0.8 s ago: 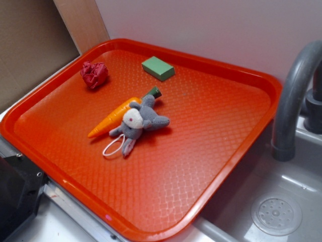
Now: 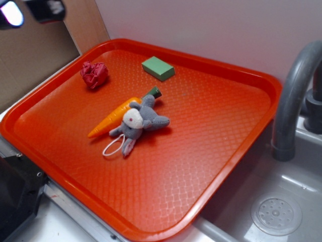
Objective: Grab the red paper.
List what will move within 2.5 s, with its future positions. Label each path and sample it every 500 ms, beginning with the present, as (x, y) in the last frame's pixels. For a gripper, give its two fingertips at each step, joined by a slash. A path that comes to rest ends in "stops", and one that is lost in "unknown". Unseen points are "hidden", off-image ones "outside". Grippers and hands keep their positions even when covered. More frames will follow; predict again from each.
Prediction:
robot's right gripper: (17, 22)/(50, 19) (58, 42)/(93, 35) (75, 53)/(107, 47) (91, 73)/(121, 68) (95, 82)/(121, 79) (92, 65)/(115, 65)

